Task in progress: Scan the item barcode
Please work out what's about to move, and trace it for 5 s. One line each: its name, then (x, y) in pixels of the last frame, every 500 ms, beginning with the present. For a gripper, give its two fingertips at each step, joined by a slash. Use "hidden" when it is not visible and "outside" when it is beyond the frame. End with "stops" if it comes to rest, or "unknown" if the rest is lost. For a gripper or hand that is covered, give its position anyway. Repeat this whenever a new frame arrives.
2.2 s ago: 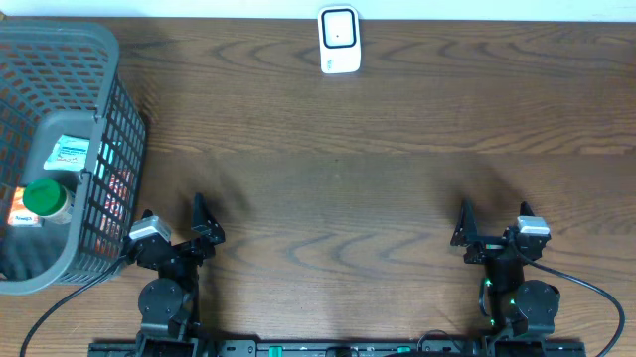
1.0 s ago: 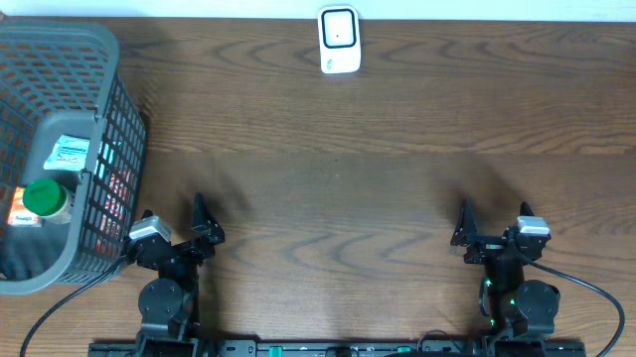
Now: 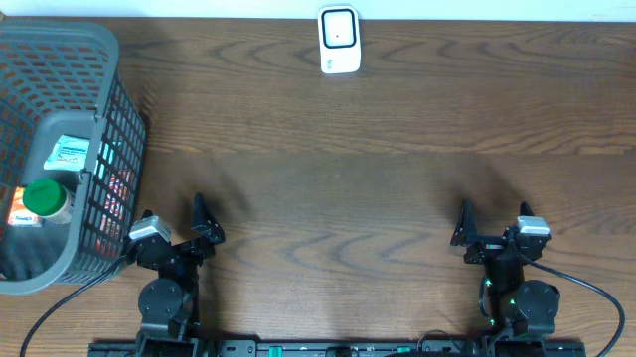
robot's left gripper: (149, 212)/(195, 196) (149, 212)/(195, 196) (149, 212)/(195, 196) (149, 212)/(195, 196) (149, 212)/(195, 196) (149, 212)/(196, 196) (160, 214)/(207, 201) (158, 205)/(208, 191) (188, 204)/(236, 194) (190, 206)/(240, 198) (173, 195)/(227, 186)

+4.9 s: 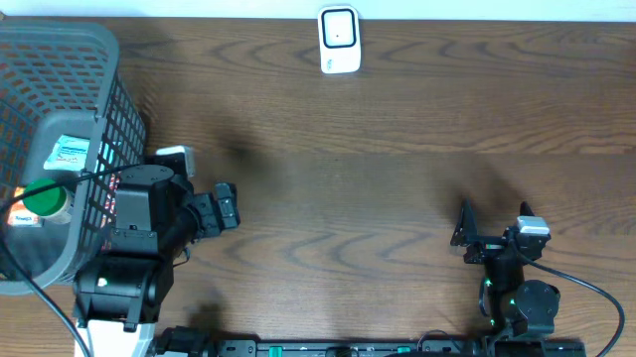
robot's left gripper: (177, 196)/(230, 188) (166, 181)/(221, 171) (145, 171)/(205, 158) (132, 162)/(195, 148) (121, 152)/(186, 136) (92, 151)/(157, 127) (79, 154)/(143, 127) (41, 129)/(102, 94) outside/(3, 119) (2, 189)/(36, 141) (10, 221)/(38, 175)

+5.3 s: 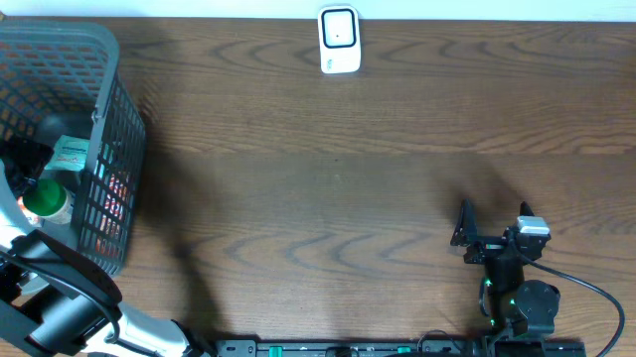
white jar with green lid: (49, 200) (49, 200) (49, 200) (52, 200) (28, 185) hidden hidden (326, 159) stops
robot's left gripper: (14, 214)/(40, 168) (28, 218)/(53, 174) (44, 225)/(68, 184) (52, 222)/(68, 195) (27, 211)/(44, 179) (21, 145)/(41, 107) (229, 114)/(265, 103) (311, 147)/(342, 156) (318, 153)/(342, 170) (307, 150)/(342, 177) (268, 71)/(322, 105)

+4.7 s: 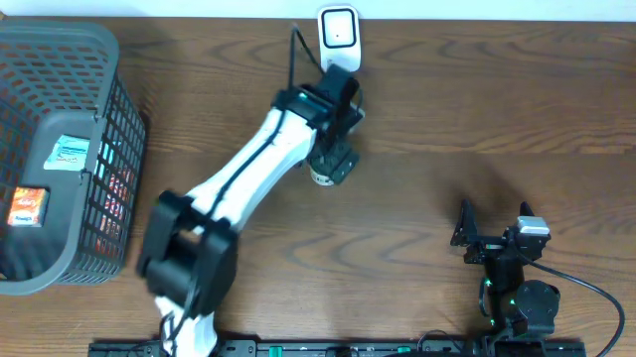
light teal wipes packet: (75, 154) (75, 154) (75, 154) (75, 154) (75, 154) (75, 154) (75, 154) (79, 151) (83, 150) (52, 150) (41, 115)
robot's left gripper: (305, 140)/(341, 169) (113, 57)/(189, 64) outside (24, 172)/(40, 124) (62, 184)/(69, 140) (77, 183)/(81, 141) (78, 175)/(84, 134) (81, 170)/(86, 134) (87, 157)/(87, 155) (43, 155)/(43, 152) (15, 144)/(15, 142)

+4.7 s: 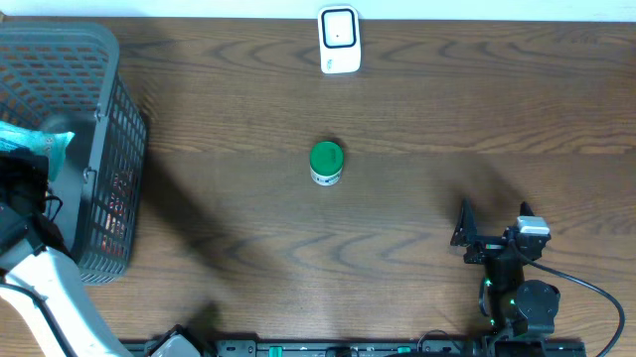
light teal wipes packet: (32, 149) (48, 92) (168, 82) (348, 146) (394, 196) (399, 208) stops
robot's left gripper: (24, 156)/(24, 153) outside (182, 67)/(182, 66) (365, 149)/(366, 148) (394, 193)/(395, 194) (386, 180)/(426, 185) (274, 111)/(328, 117) (21, 201)/(49, 144) (13, 226)/(31, 171) (36, 229)/(49, 180) (43, 242)/(47, 197)

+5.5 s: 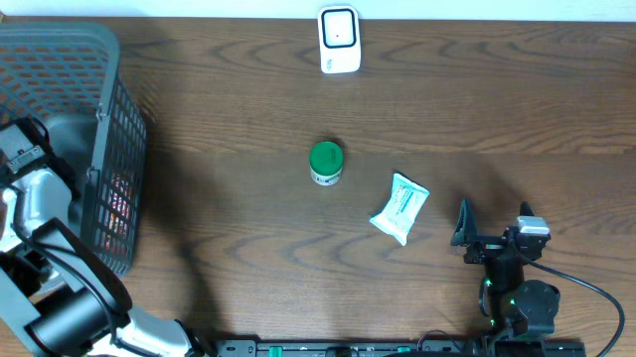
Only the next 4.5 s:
robot's left gripper: (32, 226)/(37, 180) (43, 235)/(50, 192) (35, 230)/(42, 205) (38, 215)/(45, 192) (1, 140)/(9, 112) (228, 125)/(250, 113) (275, 175)/(299, 167) (269, 178)/(291, 169) (249, 194)/(290, 177) (266, 170)/(268, 169)

